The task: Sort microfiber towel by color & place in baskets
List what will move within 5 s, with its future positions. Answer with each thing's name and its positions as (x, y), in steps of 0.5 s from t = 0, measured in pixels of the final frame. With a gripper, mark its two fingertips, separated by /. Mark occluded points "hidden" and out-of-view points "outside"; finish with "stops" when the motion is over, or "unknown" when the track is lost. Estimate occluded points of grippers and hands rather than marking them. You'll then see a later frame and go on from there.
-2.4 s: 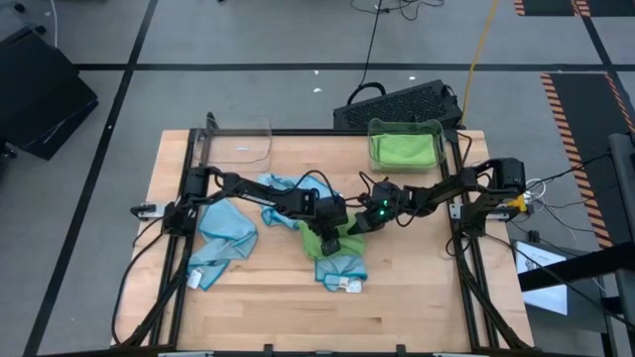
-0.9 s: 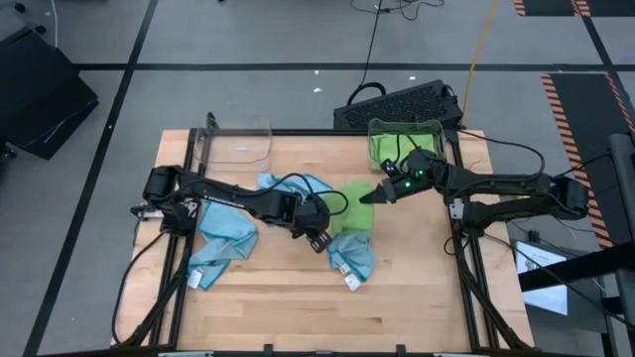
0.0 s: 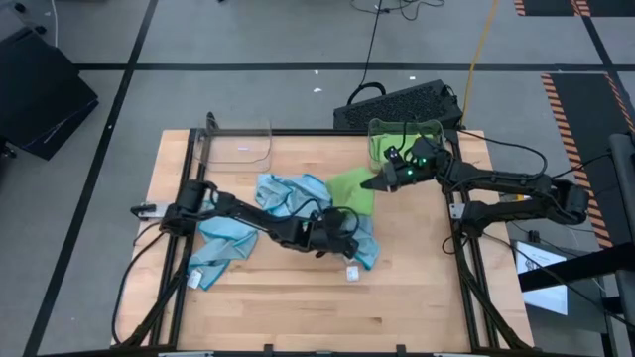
green microfiber towel: (350, 190) (357, 181) (360, 178) (371, 154) (382, 134) (390, 132) (392, 129) (390, 127) (390, 126) (391, 130) (396, 136)
blue microfiber towel: (356, 239) (349, 236) (336, 258) (330, 259) stops
robot's left gripper: (346, 226)/(355, 233) (337, 246)/(337, 246) (315, 272)/(316, 273) (294, 241)/(302, 251) (291, 215)/(297, 224) (290, 193)/(293, 202) (302, 185)/(306, 194) (311, 161)/(315, 169) (311, 157)/(315, 165) (310, 151)/(314, 158) (310, 150)/(314, 158)
robot's right gripper: (361, 185)/(361, 185) (366, 172)/(366, 172) (370, 167)/(370, 167) (380, 144)/(380, 144) (388, 125)/(388, 125) (397, 125)/(397, 125) (397, 123)/(397, 123) (397, 119)/(397, 119) (395, 119)/(395, 119) (394, 124)/(394, 124) (400, 127)/(400, 127)

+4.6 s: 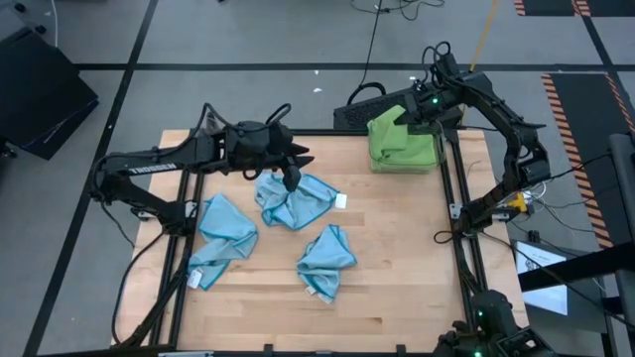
green microfiber towel: (391, 131) (397, 138) (400, 141) stops
robot's left gripper: (310, 150)/(314, 158) (310, 150)/(314, 158) (310, 150)/(314, 158) (309, 150)/(314, 157) (310, 150)/(314, 158) (311, 153)/(315, 160) (312, 157)/(316, 164) (310, 159)/(314, 165) (291, 175)/(295, 181) (270, 206)/(275, 213) (260, 226)/(265, 232)
robot's right gripper: (394, 123)/(394, 123) (403, 130)/(403, 130) (419, 135)/(419, 135) (422, 146)/(422, 146) (422, 146)/(425, 145) (420, 139)/(431, 135) (416, 125)/(432, 120) (404, 124)/(414, 122) (392, 115)/(400, 115) (391, 124)/(396, 125) (376, 155)/(381, 152)

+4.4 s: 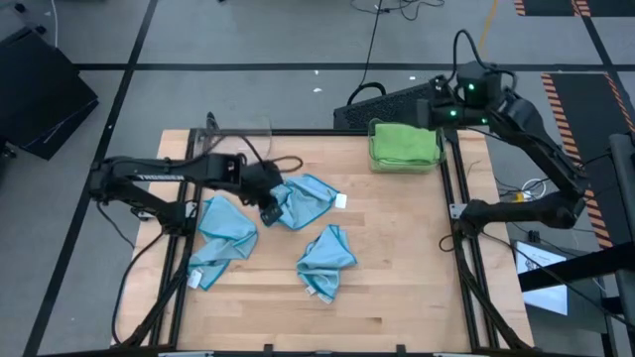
blue microfiber towel: (296, 200) (296, 200) (296, 200) (296, 200) (296, 200) (296, 200) (296, 200) (298, 202) (303, 204) (309, 206) (316, 208)
robot's left gripper: (275, 200)/(279, 207) (260, 226)/(265, 232) (266, 213)/(272, 218) (283, 200)/(290, 207) (296, 203)/(303, 211) (290, 189)/(298, 197) (285, 182)/(292, 190) (287, 191)/(292, 197) (286, 199)/(291, 206) (296, 196)/(297, 196) (316, 187)/(316, 188)
robot's right gripper: (392, 118)/(397, 119) (380, 150)/(384, 148) (367, 172)/(372, 165) (378, 177)/(382, 166) (384, 171)/(385, 159) (384, 164)/(386, 152) (383, 155)/(387, 144) (383, 154)/(387, 144) (383, 155)/(387, 144) (384, 156)/(388, 145) (376, 162)/(380, 152)

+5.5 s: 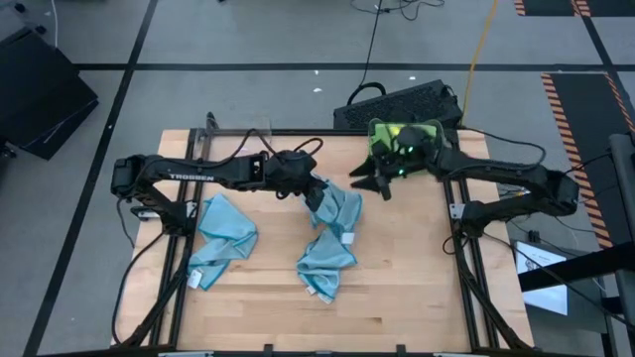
blue microfiber towel: (334, 207) (327, 205) (332, 207) (333, 207) (334, 207) (334, 206) (334, 207) (333, 213) (331, 214) (327, 215) (323, 216)
robot's left gripper: (327, 184)/(327, 185) (330, 186)/(331, 186) (329, 186)/(330, 188) (321, 192)/(321, 192) (314, 213)/(322, 222) (320, 214)/(326, 219) (315, 210)/(315, 210) (303, 197)/(303, 197) (302, 184)/(302, 184) (302, 191)/(302, 192) (305, 175)/(305, 175)
robot's right gripper: (350, 185)/(349, 176) (334, 199)/(335, 191) (340, 199)/(340, 199) (342, 200)/(342, 200) (342, 200)/(342, 200) (342, 200)/(342, 200) (342, 200)/(342, 200) (346, 215)/(346, 210) (338, 201)/(338, 190) (307, 183)/(304, 169) (320, 189)/(319, 175)

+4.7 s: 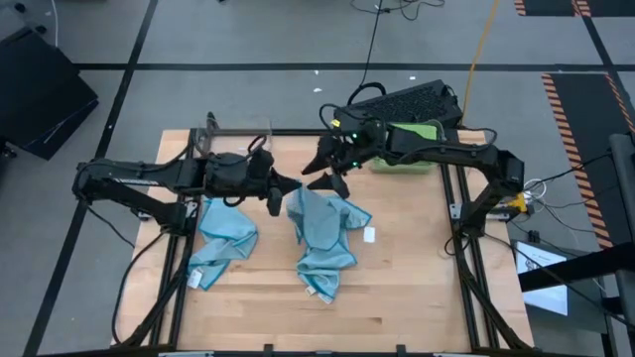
blue microfiber towel: (325, 215) (322, 217) (318, 219) (315, 220) (300, 215) (297, 181) (302, 183) (308, 197) (310, 209) (305, 218) (299, 226)
robot's left gripper: (302, 183)/(302, 183) (306, 187)/(306, 187) (304, 205)/(304, 205) (298, 201)/(298, 201) (283, 173)/(283, 173) (282, 127)/(282, 127) (280, 109)/(280, 109) (289, 144)/(289, 144) (274, 218)/(274, 219) (276, 265)/(276, 265) (261, 288)/(261, 289)
robot's right gripper: (307, 188)/(304, 175) (320, 187)/(318, 173) (307, 196)/(297, 186) (300, 203)/(292, 196) (295, 190)/(291, 184) (314, 171)/(316, 163) (318, 182)/(325, 175) (312, 168)/(319, 164) (316, 170)/(321, 165) (307, 181)/(311, 173) (302, 198)/(303, 187)

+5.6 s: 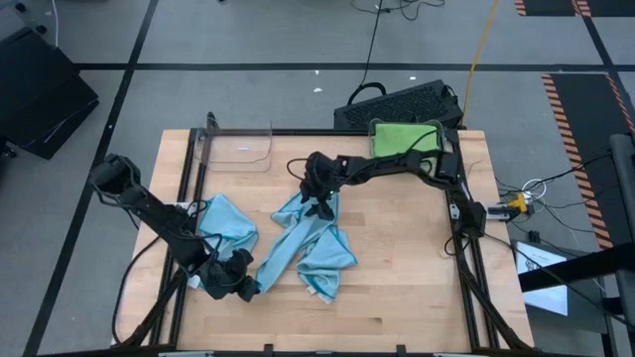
robot's right gripper: (305, 214)/(302, 202) (302, 213)/(300, 206) (300, 217)/(300, 216) (304, 209)/(304, 208) (307, 208)/(307, 208) (306, 207)/(306, 207) (306, 206)/(306, 206) (302, 203)/(302, 200) (302, 208)/(301, 201) (301, 210)/(300, 202) (303, 212)/(302, 207)

